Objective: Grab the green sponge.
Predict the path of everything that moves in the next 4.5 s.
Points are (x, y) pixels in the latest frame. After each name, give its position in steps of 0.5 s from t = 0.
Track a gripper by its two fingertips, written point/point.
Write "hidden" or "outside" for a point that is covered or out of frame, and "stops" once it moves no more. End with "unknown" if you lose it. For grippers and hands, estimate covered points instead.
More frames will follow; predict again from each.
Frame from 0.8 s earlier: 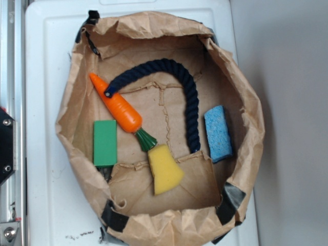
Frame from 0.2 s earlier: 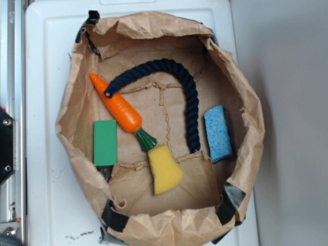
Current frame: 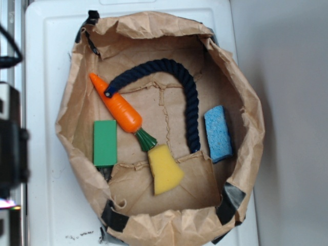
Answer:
yellow sponge: (165, 170) (165, 170) hidden hidden (165, 170) (160, 177) (159, 180) hidden hidden (182, 138)
robot's right gripper: (15, 137)/(9, 232) (136, 125)/(124, 201) (170, 117)/(162, 187) (172, 121)/(158, 181) (181, 116)/(162, 165) (170, 154)/(141, 195) (159, 156)/(129, 194) (176, 164)/(152, 201) (178, 172)/(164, 196) (172, 136)/(162, 158)

